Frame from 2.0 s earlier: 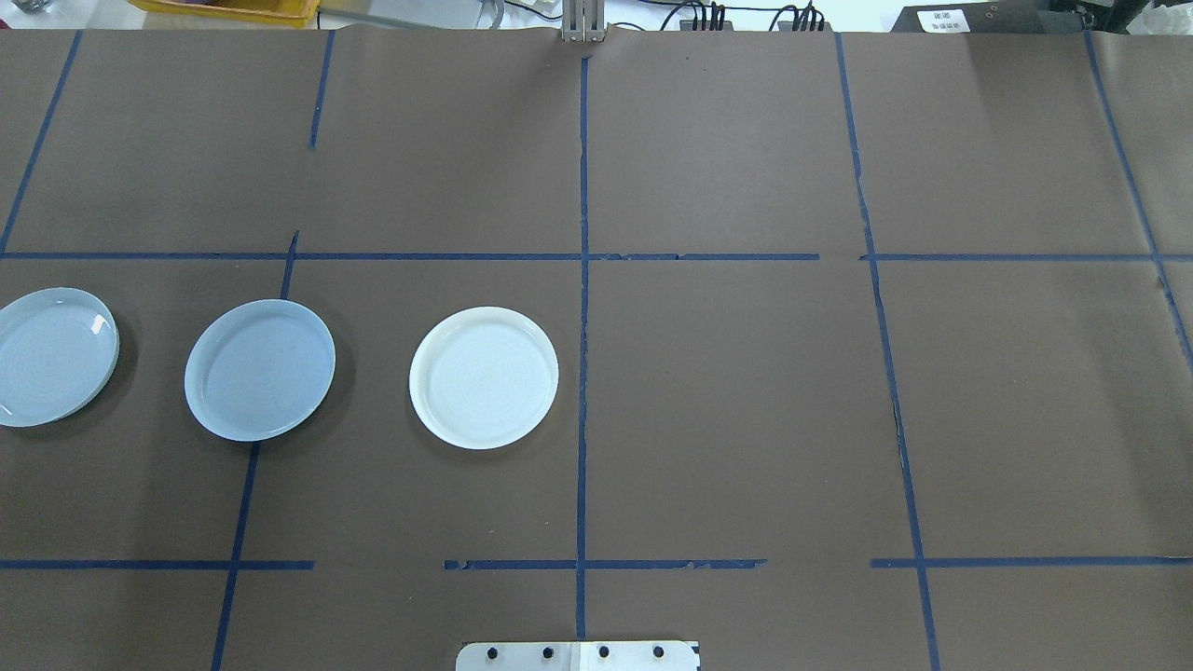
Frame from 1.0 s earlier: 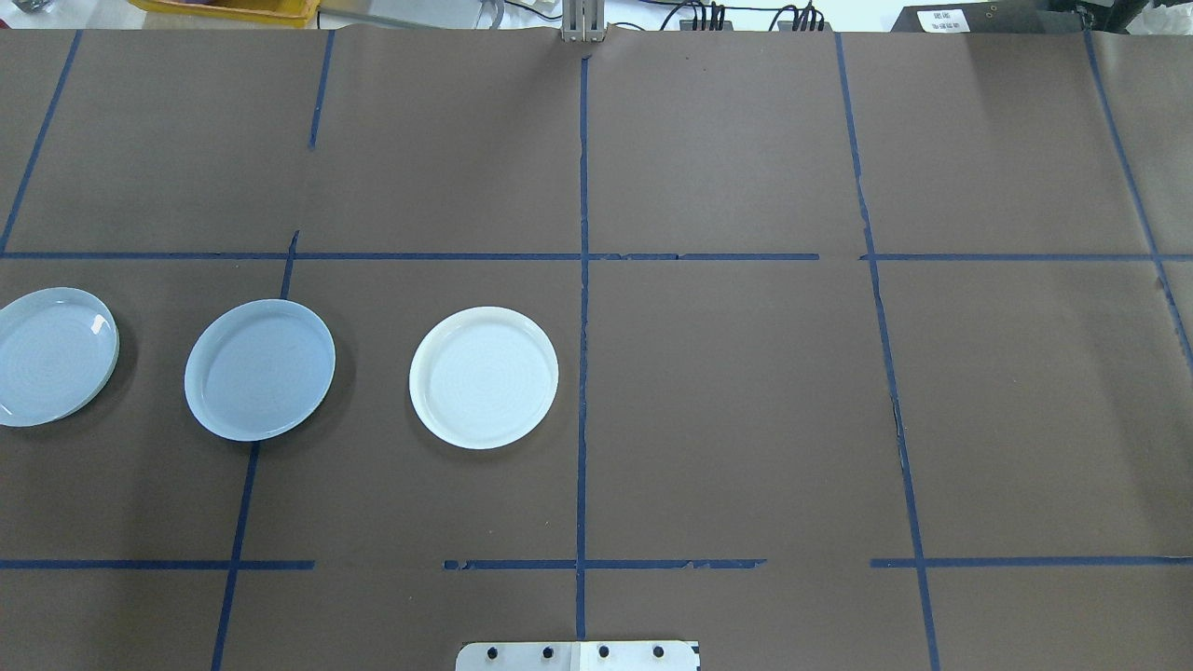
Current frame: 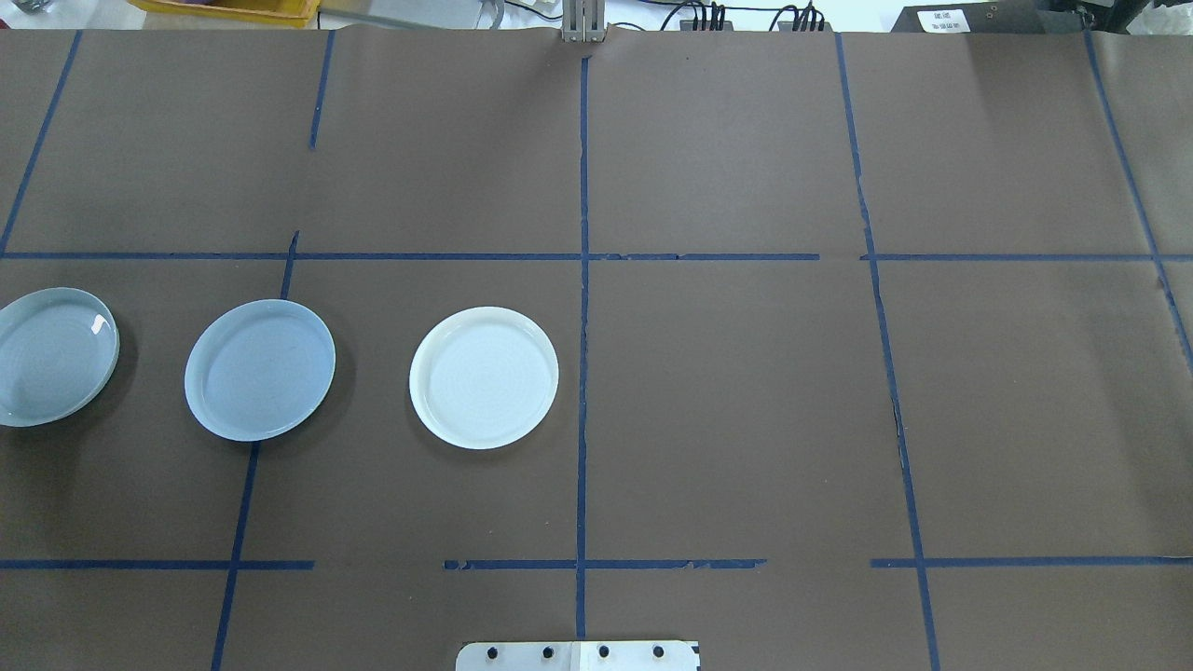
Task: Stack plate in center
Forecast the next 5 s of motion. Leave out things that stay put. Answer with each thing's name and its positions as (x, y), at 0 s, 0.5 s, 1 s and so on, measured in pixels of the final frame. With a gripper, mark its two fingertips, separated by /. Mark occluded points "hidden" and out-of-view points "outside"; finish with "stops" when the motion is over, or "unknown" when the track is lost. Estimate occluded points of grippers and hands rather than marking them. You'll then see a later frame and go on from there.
glossy light blue plate: (48, 356) (49, 358) (53, 370) (66, 364) (105, 322) (204, 338) (250, 363) (259, 369) stops
gripper: outside outside outside outside (41, 332)/(38, 339) (139, 353)/(135, 360) (209, 335)/(174, 353) (339, 331)/(282, 363) (437, 353)/(381, 386) (442, 371)/(399, 397) (432, 391)/(417, 401)

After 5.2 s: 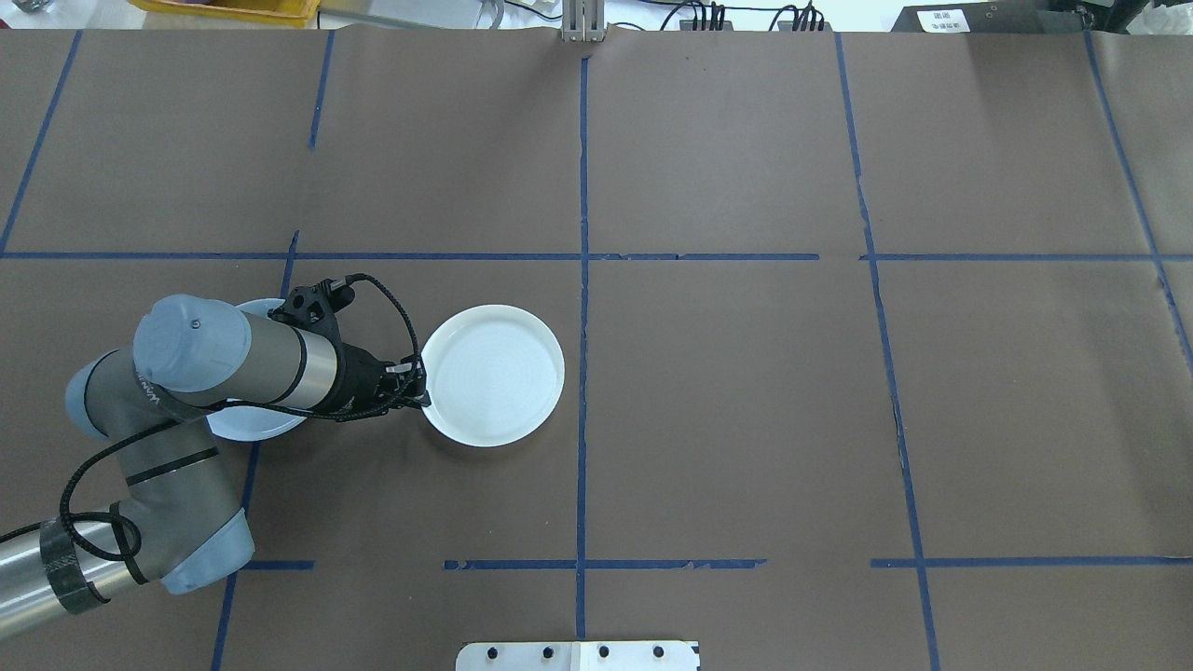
white plate: (492, 375) (456, 349) (344, 339) (259, 351) (257, 368) stops
gripper: (429, 397)/(423, 403) (391, 368)/(385, 373) (275, 347)/(269, 353) (192, 350)/(186, 358) (190, 357)/(164, 367) (142, 340)/(88, 353) (73, 335)/(15, 345) outside outside outside outside

